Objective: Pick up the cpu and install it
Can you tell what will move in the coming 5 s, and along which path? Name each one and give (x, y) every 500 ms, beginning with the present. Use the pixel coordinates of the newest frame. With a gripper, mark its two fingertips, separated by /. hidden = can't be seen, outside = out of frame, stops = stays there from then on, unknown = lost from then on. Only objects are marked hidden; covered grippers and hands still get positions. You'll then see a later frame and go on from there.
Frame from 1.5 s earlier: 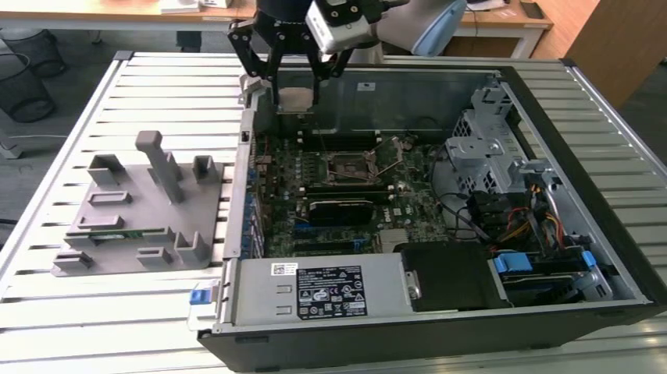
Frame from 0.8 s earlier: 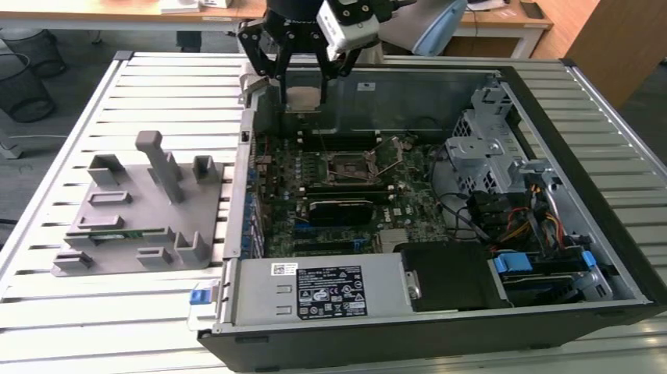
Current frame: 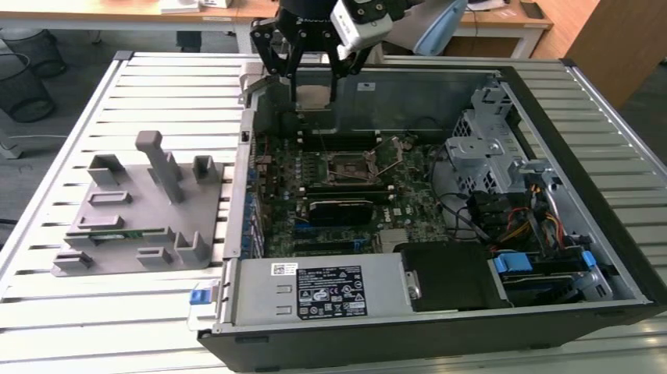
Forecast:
square silver CPU: (313, 98) (320, 97) (327, 97) (335, 97) (342, 97) (349, 97) stops
gripper: (330, 102)/(297, 102) (336, 101)/(304, 101) (344, 101)/(313, 101) (354, 101)/(322, 101) (360, 101)/(329, 101) (364, 101)/(333, 101) stops

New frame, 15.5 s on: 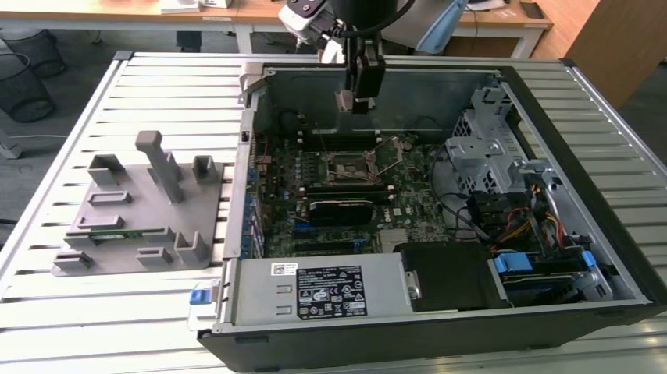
square silver CPU: (354, 100) (354, 101) (354, 103) (354, 105) (354, 108) (354, 110) (354, 113) (353, 116) (353, 118) stops
gripper: (358, 116)/(353, 96) (359, 117)/(353, 98) (359, 118)/(354, 99) (359, 120)/(354, 101) (359, 124)/(354, 105) (358, 126)/(353, 107) (358, 128)/(353, 109) (357, 131)/(352, 113) (357, 133)/(352, 115) stops

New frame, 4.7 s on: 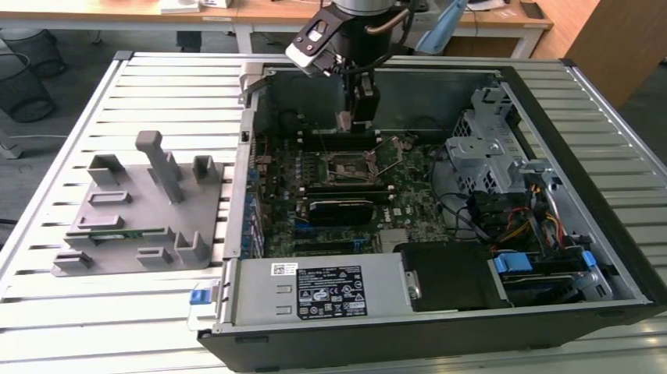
square silver CPU: (352, 121) (352, 123) (351, 125) (351, 127) (351, 130) (351, 132) (351, 134) (351, 136) stops
gripper: (356, 136)/(351, 117) (356, 138)/(351, 119) (355, 140)/(350, 122) (355, 143)/(350, 124) (354, 145)/(350, 127) (354, 147)/(350, 129) (354, 149)/(349, 130) (354, 151)/(349, 132) (353, 152)/(349, 134) stops

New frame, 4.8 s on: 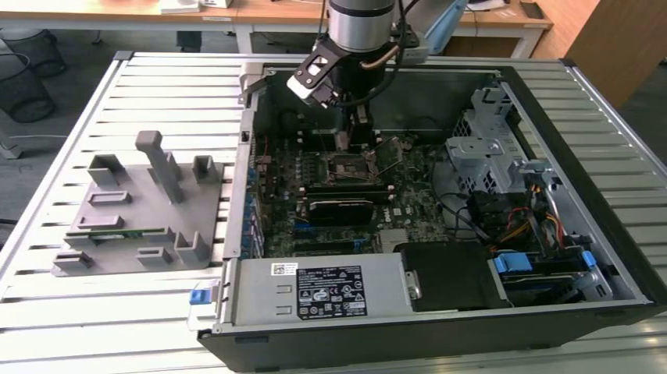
square silver CPU: (350, 140) (350, 142) (350, 143) (349, 145) (349, 146) (349, 148) (349, 149) (349, 151) (349, 153) stops
gripper: (353, 155)/(349, 137) (353, 157)/(349, 139) (352, 159)/(348, 140) (352, 160)/(348, 142) (352, 162)/(348, 144) (352, 164)/(348, 145) (351, 165)/(348, 147) (351, 167)/(348, 148) stops

